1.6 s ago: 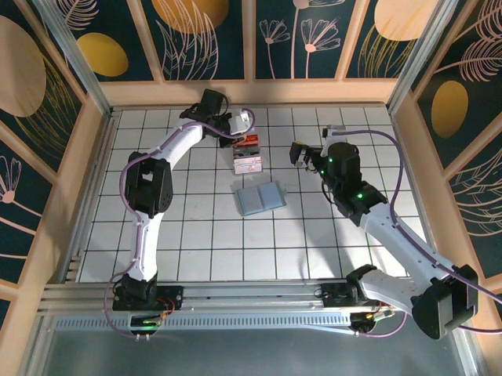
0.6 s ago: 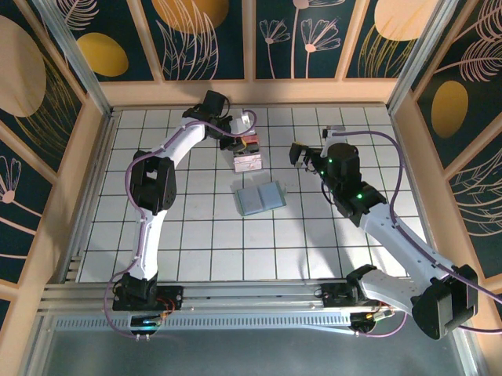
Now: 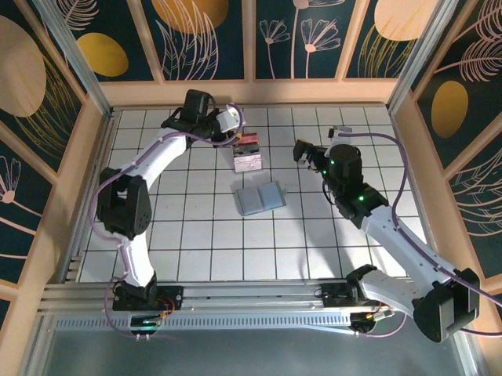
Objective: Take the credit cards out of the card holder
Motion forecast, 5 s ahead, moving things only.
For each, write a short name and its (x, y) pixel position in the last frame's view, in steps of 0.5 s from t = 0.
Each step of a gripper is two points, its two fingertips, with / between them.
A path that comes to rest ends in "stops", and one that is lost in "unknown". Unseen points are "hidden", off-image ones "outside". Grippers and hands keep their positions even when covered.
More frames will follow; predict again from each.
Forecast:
robot's left gripper: (235, 124)/(238, 135) (204, 119)/(226, 140) (168, 136)/(198, 141) (144, 159)/(172, 148) (146, 163)/(173, 151) (147, 162)/(174, 151) (147, 158)/(175, 148) stops
robot's right gripper: (302, 141)/(330, 146) (301, 139)/(329, 144) (268, 161)/(292, 159) (244, 192)/(257, 188) (243, 204)/(259, 199) (244, 204)/(257, 201) (246, 200)/(258, 198) (249, 200)/(262, 197) stops

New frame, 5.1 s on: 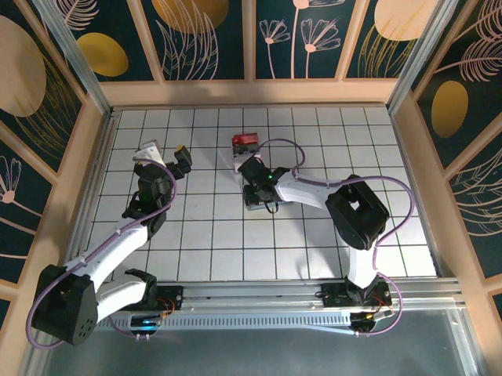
robot's left gripper: (151, 156)/(178, 147) (155, 154)/(182, 146) (159, 154)/(186, 147) (161, 154)/(188, 147) (167, 153)/(194, 147) (169, 152)/(196, 147) (189, 156)/(218, 157) (214, 173)/(241, 179) (217, 178)/(243, 185) (217, 186)/(242, 192) (218, 184)/(244, 190)
robot's right gripper: (251, 197)/(264, 195) (255, 199)/(268, 197) (251, 201)/(267, 198) (251, 202)/(266, 199) (258, 199)/(267, 197) (265, 195)/(276, 193) (277, 193)/(285, 193) (288, 193)/(295, 193) (285, 181)/(292, 182) (268, 188)/(275, 189) (265, 191)/(271, 192)

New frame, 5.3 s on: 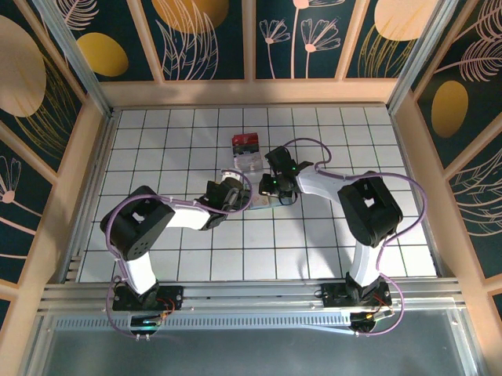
robot's left gripper: (219, 184)/(244, 191) (219, 186)/(244, 192) (217, 187)/(242, 193) (211, 190)/(237, 195) stops
robot's right gripper: (263, 191)/(269, 192) (263, 193)/(267, 194) (261, 193)/(265, 194) (255, 192)/(259, 193) (253, 191)/(257, 193) (251, 192)/(255, 193) (254, 193)/(256, 194) (256, 191)/(259, 193) (258, 192)/(260, 193) (260, 191)/(262, 193) (263, 192)/(263, 192)

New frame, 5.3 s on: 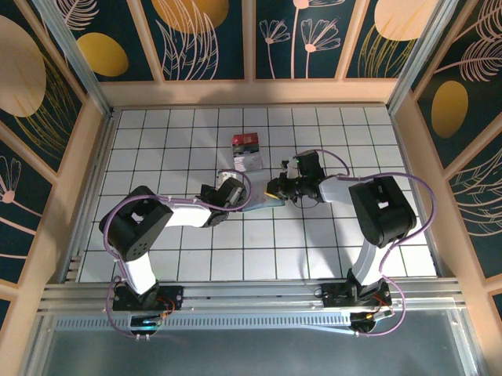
white and pink card: (254, 194) (256, 194) (256, 195) (259, 194) (268, 190) (274, 187) (268, 187) (262, 187) (259, 185) (251, 168) (244, 154)
robot's left gripper: (211, 189)/(236, 194) (215, 179)/(242, 184) (219, 186)/(244, 192) (219, 185)/(244, 192) (216, 184)/(242, 190) (222, 165)/(249, 172) (234, 157)/(252, 171) (248, 170)/(255, 184) (254, 180)/(254, 180) (244, 168)/(244, 168) (236, 155)/(236, 155)
robot's right gripper: (265, 192)/(265, 192) (264, 193)/(265, 193) (262, 193)/(264, 194) (259, 193)/(261, 194) (273, 185)/(274, 185) (274, 179)/(274, 179) (266, 175)/(266, 175) (261, 181)/(261, 181) (261, 183)/(261, 183) (266, 174)/(274, 166) (266, 161)/(272, 156)

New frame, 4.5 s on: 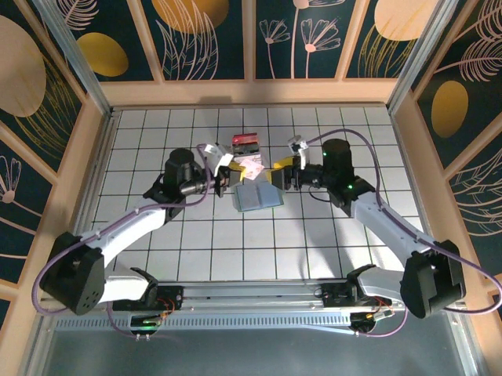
white and pink card: (251, 168) (244, 154) (244, 153) (247, 154) (251, 165) (249, 169) (248, 174) (248, 169) (248, 164) (248, 160) (248, 158)
robot's left gripper: (244, 169)/(244, 169) (236, 155)/(236, 155) (237, 153)/(237, 153) (230, 145)/(243, 156) (237, 133)/(251, 154) (242, 153)/(249, 169) (246, 165)/(248, 171) (249, 167)/(249, 167) (249, 165)/(249, 165) (244, 158)/(244, 158) (246, 152)/(246, 152)
robot's right gripper: (266, 174)/(274, 167) (266, 161)/(272, 156) (251, 158)/(253, 156) (254, 158)/(254, 158) (257, 172)/(257, 172) (258, 179)/(258, 179) (258, 179)/(258, 179) (261, 176)/(261, 176) (263, 169)/(274, 161) (279, 149)/(299, 145) (284, 146)/(305, 145)

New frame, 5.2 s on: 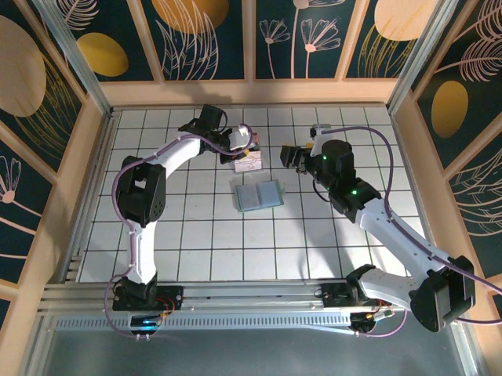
robot's left gripper: (246, 153)/(246, 153) (247, 153)/(247, 153) (246, 154)/(246, 154) (246, 150)/(247, 153) (241, 138)/(244, 143) (187, 129)/(215, 136) (164, 163)/(192, 156) stops
robot's right gripper: (285, 147)/(306, 146) (286, 148)/(306, 147) (285, 148)/(306, 147) (285, 148)/(306, 147) (275, 149)/(294, 148) (257, 182)/(270, 181) (239, 197)/(256, 195) (239, 199)/(256, 196) (242, 201)/(255, 198) (243, 200)/(251, 198) (245, 197)/(256, 195)

